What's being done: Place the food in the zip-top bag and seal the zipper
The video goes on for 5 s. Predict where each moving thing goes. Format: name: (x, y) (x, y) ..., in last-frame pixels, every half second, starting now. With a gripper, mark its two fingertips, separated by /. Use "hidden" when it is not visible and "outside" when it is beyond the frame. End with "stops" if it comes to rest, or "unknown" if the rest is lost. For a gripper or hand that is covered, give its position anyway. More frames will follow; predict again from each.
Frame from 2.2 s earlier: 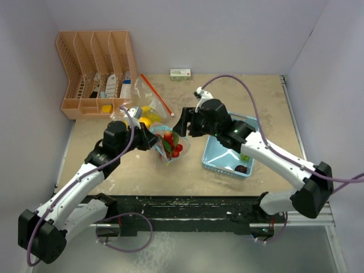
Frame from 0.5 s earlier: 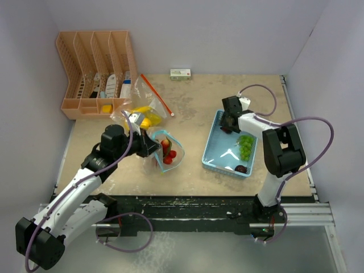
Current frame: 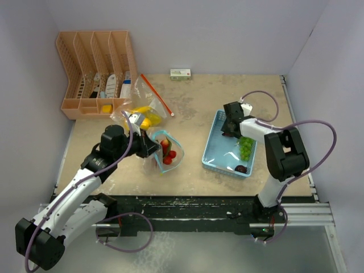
dark red plum: (228, 133) (211, 127) (197, 138) (183, 149) (173, 157) stops
dark maroon wrinkled fruit: (241, 169) (241, 169) (241, 169) (241, 169) (241, 169) (241, 169) (241, 169) (232, 163) (229, 164) (228, 164) (210, 139)
robot's right gripper: (227, 130)/(235, 134) (210, 123)/(219, 125) (167, 147)/(175, 145) (163, 148)/(181, 144) (202, 138)/(223, 142) (229, 159)/(248, 166) (226, 166)/(243, 172) (229, 158)/(234, 160) (222, 158)/(236, 164) (224, 164)/(232, 167) (210, 137)/(218, 139)

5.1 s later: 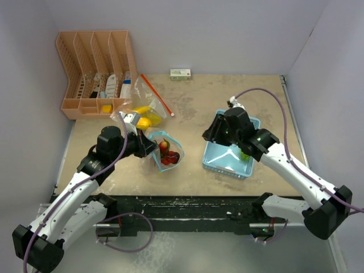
dark red plum: (174, 157) (174, 157) (174, 158) (175, 154) (176, 150) (178, 152) stops
dark maroon wrinkled fruit: (208, 135) (191, 146) (175, 157) (167, 159) (169, 154) (172, 156) (173, 157) stops
bunch of green grapes: (246, 148) (246, 148) (246, 148) (246, 148) (246, 148) hidden hidden (246, 148) (244, 148) (230, 135) (199, 129)
robot's left gripper: (158, 145)/(158, 145) (157, 145)/(157, 145) (157, 145)/(157, 145) (157, 145)/(157, 145) (147, 146)/(147, 146) (154, 142)/(154, 142) stops
robot's right gripper: (204, 136)/(212, 138) (164, 149)/(172, 149) (166, 147)/(181, 146) (177, 153)/(179, 153) (191, 126)/(191, 126) (186, 138)/(200, 137) (226, 135)/(242, 140) (233, 142)/(248, 146) (237, 145)/(248, 149) (243, 133)/(243, 134) (197, 121)/(197, 121)

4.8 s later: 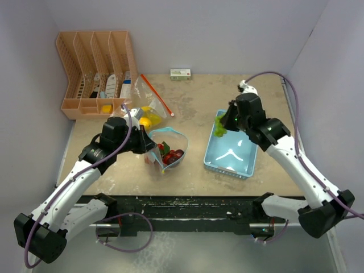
clear zip-top bag with blue zipper: (167, 150) (165, 150) (165, 149) (166, 145) (168, 141) (169, 137) (170, 133) (172, 129) (173, 124) (173, 128) (171, 132)
dark red plum: (179, 154) (178, 154) (178, 154) (179, 151) (181, 148) (182, 145) (184, 142) (185, 139) (187, 136) (186, 139) (184, 143)
dark maroon wrinkled fruit: (173, 160) (172, 160) (173, 159) (173, 156) (174, 153) (175, 151) (176, 148) (177, 145) (177, 142) (175, 146) (173, 150)
bunch of green grapes: (220, 126) (180, 135) (170, 144) (171, 142) (173, 140) (174, 138) (175, 136) (176, 135) (177, 133) (177, 135) (177, 138)
red berry cluster with green leaves: (164, 153) (163, 153) (163, 153) (166, 149) (168, 145) (170, 142) (172, 138) (174, 134) (177, 130) (176, 133) (174, 138)
robot's left gripper: (156, 145)/(156, 145) (155, 145)/(155, 145) (155, 145)/(155, 145) (154, 146)/(154, 146) (155, 146)/(155, 146) (158, 148)/(158, 148) (150, 146)/(163, 150) (153, 150)/(164, 157) (154, 148)/(164, 153) (146, 142)/(155, 145) (152, 139)/(161, 147)
robot's right gripper: (222, 120)/(222, 120) (174, 135)/(175, 135) (165, 144)/(172, 140) (173, 135)/(188, 131) (179, 144)/(190, 140) (170, 141)/(175, 138) (192, 131)/(192, 131) (186, 118)/(186, 118) (180, 105)/(180, 105) (177, 96)/(177, 96) (169, 81)/(169, 81)

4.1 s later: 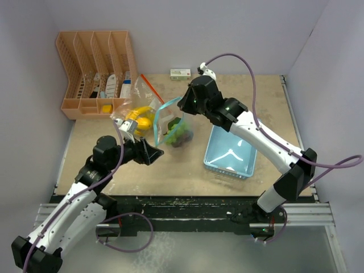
clear zip-top bag with blue zipper: (173, 124) (172, 128) (171, 132) (170, 137) (169, 141) (168, 145) (167, 149) (166, 153) (165, 158) (164, 162) (163, 166)
dark red plum: (187, 136) (186, 139) (184, 143) (183, 147) (181, 150) (180, 154) (179, 157) (177, 161) (176, 164) (174, 168) (173, 171)
dark maroon wrinkled fruit: (177, 142) (175, 146) (172, 150) (170, 154) (167, 158) (165, 162) (163, 166) (160, 170) (158, 174) (155, 178) (153, 181)
bunch of green grapes: (177, 133) (177, 135) (177, 138) (176, 141) (176, 144) (176, 147) (176, 150) (176, 153) (176, 156) (175, 159) (175, 162)
red berry cluster with green leaves: (177, 130) (175, 134) (174, 138) (172, 142) (171, 146) (169, 151) (168, 155) (166, 159) (165, 163) (163, 167) (161, 172)
robot's left gripper: (153, 147)/(163, 151) (147, 142)/(156, 145) (152, 139)/(161, 147) (150, 135)/(160, 141) (154, 125)/(163, 131) (162, 130)/(170, 136) (171, 133)/(171, 133) (165, 136)/(165, 136) (165, 151)/(165, 151) (159, 156)/(159, 156) (158, 156)/(158, 156)
robot's right gripper: (179, 104)/(179, 104) (176, 93)/(176, 93) (168, 81)/(168, 81) (168, 79)/(168, 79) (169, 88)/(169, 88) (169, 86)/(169, 86) (172, 89)/(172, 89) (204, 120)/(216, 120) (181, 133)/(187, 123) (165, 150)/(167, 138) (160, 158)/(161, 147)

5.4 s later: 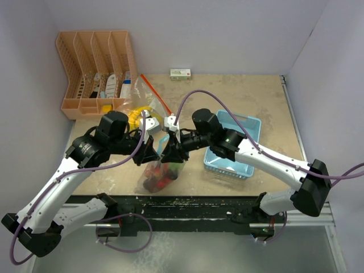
dark red plum: (172, 174) (171, 174) (170, 175) (169, 175) (168, 176) (168, 176) (167, 176) (166, 177) stops
dark maroon wrinkled fruit: (151, 184) (150, 183) (149, 182) (148, 181) (147, 180) (146, 180) (145, 179) (144, 178) (143, 177) stops
robot's left gripper: (159, 157)/(159, 157) (157, 152)/(158, 152) (147, 140)/(150, 144) (143, 137)/(151, 145) (149, 132)/(158, 140) (147, 134)/(158, 147) (154, 139)/(163, 153) (164, 150)/(164, 150) (155, 152)/(155, 152) (157, 156)/(157, 156) (156, 158)/(156, 158)
robot's right gripper: (161, 161)/(161, 157) (161, 155)/(161, 155) (164, 144)/(164, 144) (163, 141)/(163, 141) (164, 149)/(164, 149) (165, 153)/(165, 153) (166, 157)/(166, 157) (168, 158)/(168, 158) (171, 163)/(175, 146) (164, 151)/(165, 140) (154, 153)/(154, 147)

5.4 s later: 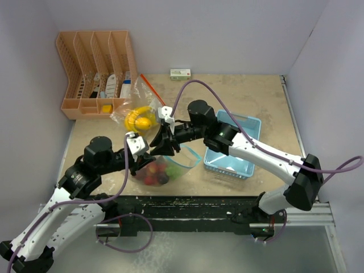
robot's left gripper: (156, 158)/(156, 158) (156, 158)/(156, 158) (155, 156)/(155, 156) (156, 151)/(159, 158) (160, 147)/(164, 155) (165, 153)/(165, 153) (164, 154)/(164, 154) stops
robot's right gripper: (150, 153)/(150, 147) (151, 150)/(151, 150) (156, 149)/(156, 149) (157, 146)/(157, 146) (157, 148)/(157, 148) (158, 147)/(158, 147) (162, 149)/(162, 137) (160, 150)/(160, 141) (160, 148)/(159, 144) (159, 150)/(158, 146) (159, 149)/(159, 148)

